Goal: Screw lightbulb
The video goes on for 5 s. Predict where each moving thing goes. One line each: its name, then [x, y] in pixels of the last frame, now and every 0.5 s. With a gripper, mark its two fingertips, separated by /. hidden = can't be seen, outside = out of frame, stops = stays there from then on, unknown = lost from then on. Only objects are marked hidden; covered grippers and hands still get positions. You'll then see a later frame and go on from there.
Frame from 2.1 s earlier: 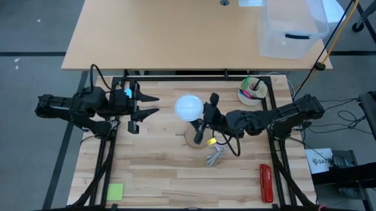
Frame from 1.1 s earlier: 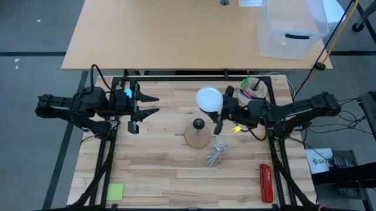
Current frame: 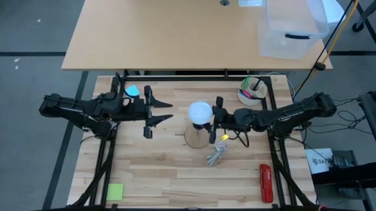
robot's left gripper: [173, 106]/[173, 115] [173, 109]/[173, 118] [169, 107]/[170, 117] [169, 108]/[170, 117] [169, 106]/[170, 116] [170, 107]/[170, 116] [177, 113]/[178, 122] [177, 117]/[178, 125] [181, 120]/[182, 128] stops

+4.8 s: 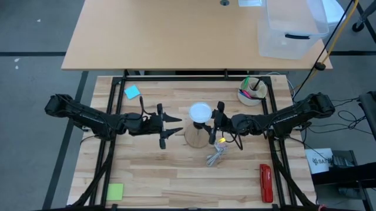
robot's left gripper: [182, 120]/[183, 128] [182, 120]/[183, 128] [182, 120]/[183, 128] [184, 122]/[184, 128] [190, 124]/[190, 124] [190, 121]/[190, 121] [190, 120]/[190, 120] [190, 120]/[190, 120] [190, 118]/[190, 118] stops
robot's right gripper: [196, 122]/[199, 115] [197, 124]/[200, 114] [201, 126]/[204, 116] [207, 126]/[210, 117] [210, 120]/[210, 119] [210, 115]/[210, 115] [210, 114]/[210, 114] [210, 113]/[210, 113] [210, 116]/[210, 116] [210, 120]/[210, 120] [211, 122]/[211, 122]

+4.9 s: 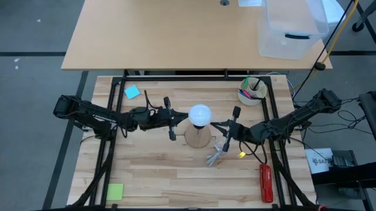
robot's left gripper: [190, 115]/[190, 115] [186, 123]/[186, 123] [186, 119]/[186, 119] [187, 119]/[187, 119] [187, 118]/[187, 118] [188, 115]/[188, 115] [187, 113]/[187, 113] [186, 112]/[186, 112] [185, 123]/[185, 123] [189, 122]/[189, 122] [189, 120]/[189, 120]
robot's right gripper: [211, 123]/[211, 123] [212, 113]/[212, 113] [212, 110]/[212, 110] [212, 110]/[212, 110] [211, 112]/[211, 112] [211, 115]/[211, 115] [211, 118]/[211, 118] [211, 120]/[211, 120] [212, 112]/[212, 112] stops

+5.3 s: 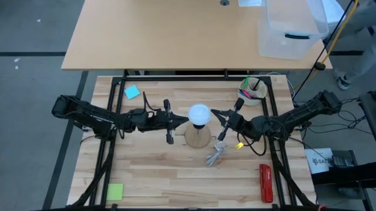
robot's right gripper: [211, 111]/[211, 111] [211, 117]/[211, 117] [211, 121]/[211, 121] [212, 119]/[212, 119] [213, 110]/[213, 110] [211, 108]/[211, 108] [211, 108]/[211, 108] [211, 110]/[211, 110] [211, 113]/[211, 113] [210, 120]/[210, 120] [209, 126]/[209, 126]

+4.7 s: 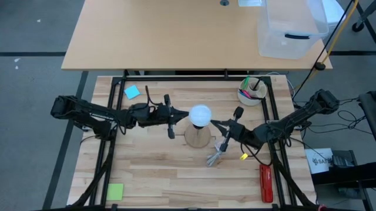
robot's left gripper: [190, 114]/[190, 114] [186, 109]/[186, 109] [185, 121]/[185, 121] [191, 122]/[191, 122] [191, 119]/[191, 119] [191, 116]/[191, 116] [190, 110]/[190, 110] [188, 113]/[188, 113] [187, 120]/[187, 120] [190, 122]/[190, 122] [191, 119]/[191, 119]
robot's right gripper: [210, 121]/[210, 121] [210, 128]/[210, 128] [213, 112]/[213, 112] [211, 108]/[211, 108] [211, 109]/[211, 109] [211, 115]/[211, 115] [211, 122]/[211, 122] [213, 118]/[213, 118] [212, 110]/[212, 110] stops

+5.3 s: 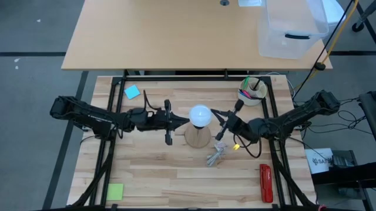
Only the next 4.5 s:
robot's left gripper: [191, 117]/[191, 117] [190, 108]/[190, 108] [187, 110]/[187, 110] [188, 121]/[188, 121] [190, 120]/[190, 120] [190, 115]/[190, 115] [190, 107]/[190, 107] [187, 112]/[187, 112] [189, 121]/[189, 121] [190, 118]/[190, 118]
robot's right gripper: [210, 112]/[210, 112] [209, 121]/[209, 121] [211, 118]/[211, 118] [212, 109]/[212, 109] [211, 110]/[211, 110] [212, 114]/[212, 114] [210, 122]/[210, 122] [212, 116]/[212, 116] [211, 108]/[211, 108] [210, 110]/[210, 110]

